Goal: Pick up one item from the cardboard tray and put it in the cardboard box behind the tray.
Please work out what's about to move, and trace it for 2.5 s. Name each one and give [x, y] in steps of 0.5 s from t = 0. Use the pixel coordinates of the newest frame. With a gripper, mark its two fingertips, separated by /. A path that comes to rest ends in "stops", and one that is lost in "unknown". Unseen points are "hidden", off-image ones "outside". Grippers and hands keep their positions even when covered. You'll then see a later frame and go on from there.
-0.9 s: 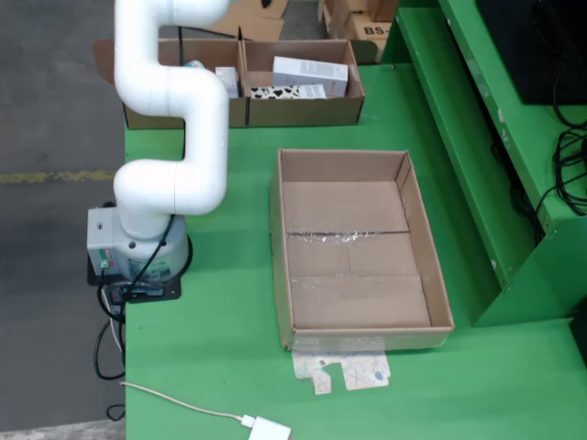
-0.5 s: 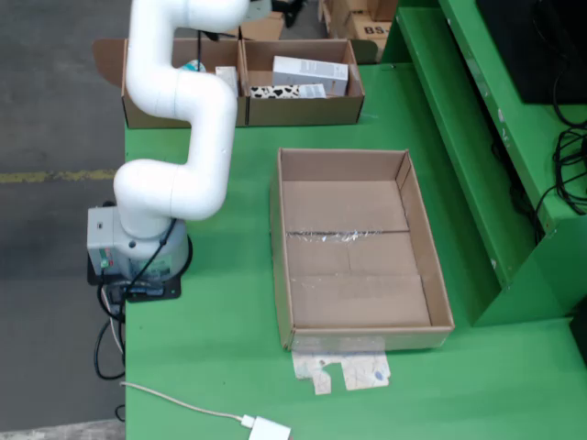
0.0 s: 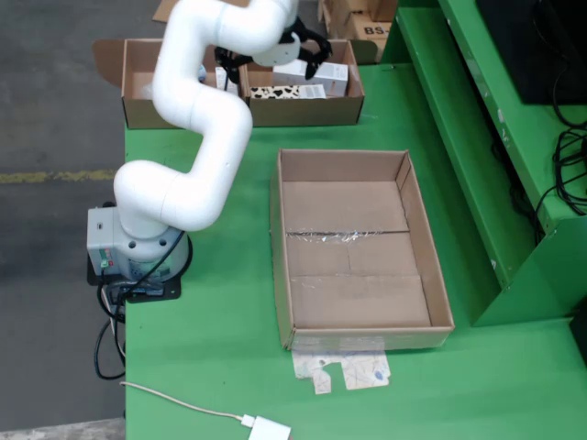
black two-finger gripper: [308, 78]/[235, 82] [315, 104]/[243, 105] [331, 106]/[276, 100] [358, 112]/[332, 114] [353, 153]/[339, 153] [327, 191]/[320, 184]

